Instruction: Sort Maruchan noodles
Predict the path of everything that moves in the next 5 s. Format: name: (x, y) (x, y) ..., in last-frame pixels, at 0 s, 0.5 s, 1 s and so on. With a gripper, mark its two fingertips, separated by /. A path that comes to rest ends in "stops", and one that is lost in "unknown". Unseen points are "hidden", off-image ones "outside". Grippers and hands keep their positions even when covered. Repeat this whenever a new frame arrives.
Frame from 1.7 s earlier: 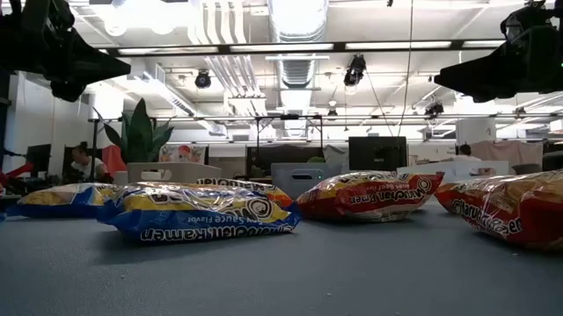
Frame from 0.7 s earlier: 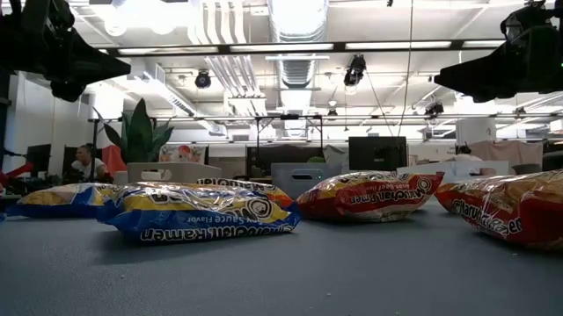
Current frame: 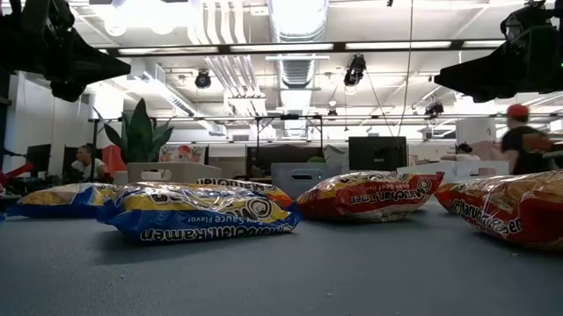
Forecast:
robot's left gripper: (129, 69)/(129, 69) (129, 69)/(129, 69) (129, 69)/(129, 69) (129, 69)/(129, 69) (129, 66)/(129, 66) (128, 17)/(128, 17) outside outside outside (198, 35)/(198, 35) (202, 90)/(202, 90)
robot's right gripper: (438, 92)/(432, 95) (438, 92)/(432, 95) (438, 92)/(432, 95) (438, 92)/(432, 95) (440, 75)/(434, 94) (433, 73)/(431, 91) (422, 47)/(421, 65) (397, 66)/(402, 80) (372, 80)/(380, 92) (359, 101)/(369, 111) (344, 114)/(355, 122)

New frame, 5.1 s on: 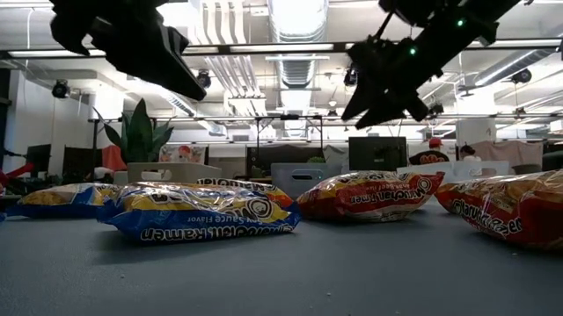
blue soy sauce ramen packet: (199, 212) (199, 212) (199, 212) (199, 212) (207, 214) (212, 212) (212, 212) (202, 210) (196, 202) (212, 163) (244, 105)
orange chicken ramen packet: (229, 198) (229, 198) (229, 198) (229, 198) (229, 198) (229, 198) (227, 198) (220, 198) (213, 198) stops
red beef ramen packet: (368, 197) (368, 197) (368, 197) (368, 197) (368, 197) (368, 197) (368, 194) (352, 188) (339, 187) (337, 190) (341, 194)
robot's left gripper: (204, 96)/(204, 96) (204, 115)/(204, 115) (187, 123)/(187, 123) (137, 125)/(137, 125) (128, 196)/(128, 196) (117, 228)/(117, 228) (147, 168)/(147, 168) (130, 225)/(130, 225) (140, 224)/(140, 224) (145, 204)/(145, 204) (148, 77)/(148, 77)
robot's right gripper: (342, 123)/(354, 130) (308, 124)/(319, 134) (309, 97)/(317, 120) (280, 83)/(294, 121) (266, 118)/(292, 166) (254, 161)/(284, 197) (247, 196)/(278, 226) (228, 185)/(255, 216) (212, 168)/(233, 198) (216, 156)/(223, 169) (249, 86)/(253, 100)

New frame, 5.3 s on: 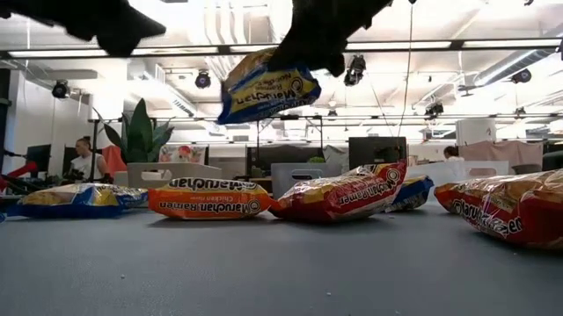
blue soy sauce ramen packet: (268, 85) (270, 90) (308, 134) (302, 154) (304, 170) (304, 176) hidden hidden hidden hidden hidden
robot's left gripper: (166, 26)/(166, 26) (177, 23)/(177, 23) (179, 26)/(179, 26) (183, 31)/(183, 31) (186, 41)/(186, 41) (188, 43)/(188, 43) (188, 44)/(188, 44) (190, 36)/(190, 36) (190, 35)/(190, 35) (190, 35)/(190, 35) (189, 43)/(189, 36)
robot's right gripper: (272, 69)/(276, 75) (276, 79)/(279, 80) (313, 127)/(316, 127) (305, 145)/(308, 143) (304, 158)/(310, 155) (308, 157)/(314, 154) (316, 123)/(322, 124) (343, 92)/(343, 93) (352, 103)/(352, 103) (325, 92)/(325, 92) (322, 104)/(322, 104)

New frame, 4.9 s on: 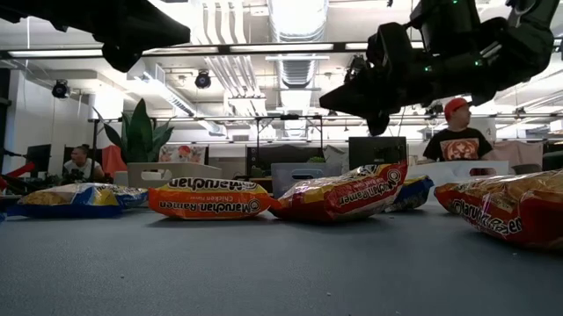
orange chicken ramen packet: (211, 198) (211, 198) (211, 198) (212, 201) (211, 198) (212, 199) (212, 199) (216, 200) (216, 198) (212, 191) (229, 154)
robot's left gripper: (189, 36)/(189, 33) (208, 89)/(210, 79) (232, 147)/(230, 151) (216, 190)/(211, 201) (213, 195)/(213, 196) (227, 127)/(227, 127) (218, 163)/(216, 166) (220, 193)/(216, 206) (220, 200)/(220, 204) (222, 181)/(222, 181) (232, 134)/(232, 134)
robot's right gripper: (319, 103)/(319, 103) (343, 88)/(343, 88) (365, 49)/(365, 49) (371, 53)/(371, 53) (371, 54)/(371, 54) (371, 54)/(371, 54) (371, 54)/(371, 54) (371, 57)/(371, 57) (365, 73)/(365, 73) stops

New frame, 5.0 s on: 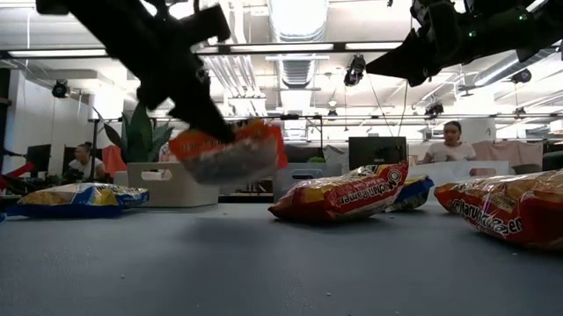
orange chicken ramen packet: (229, 154) (232, 79) (213, 77) (203, 98) (198, 121) (192, 145) (191, 156) (193, 163) (192, 170) stops
robot's left gripper: (232, 134)/(232, 134) (234, 52)/(234, 52) (212, 54)/(212, 54) (195, 93)/(195, 93) (194, 114)/(194, 114) (194, 130)/(194, 130) (197, 139)/(197, 139) (197, 148)/(197, 148) (197, 149)/(200, 148) (201, 146)/(208, 145) (225, 123)/(229, 120)

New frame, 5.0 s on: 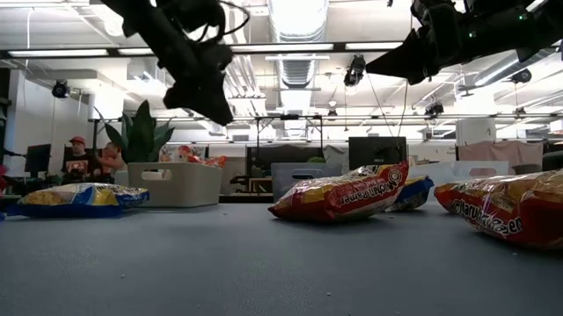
red beef ramen packet: (341, 194) (341, 194) (341, 194) (341, 194) (340, 192) (331, 184) (332, 180) (335, 183) (338, 181) (335, 172) (335, 138)
robot's left gripper: (225, 123)/(229, 120) (261, 103)/(262, 99) (293, 146)/(293, 145) (300, 170)/(299, 170) (294, 205)/(293, 206) (293, 220)/(293, 222) (298, 216)/(298, 218) (303, 211)/(304, 212) (304, 203)/(307, 203) (279, 161)/(279, 161) (270, 77)/(268, 69)
robot's right gripper: (364, 69)/(364, 69) (363, 67)/(363, 67) (369, 74)/(369, 74) (401, 139)/(402, 141) (385, 156)/(407, 182) (339, 152)/(363, 194) (321, 142)/(341, 180) (318, 174)/(332, 198) (319, 168)/(328, 186) (318, 162)/(326, 179) (326, 102)/(331, 122)

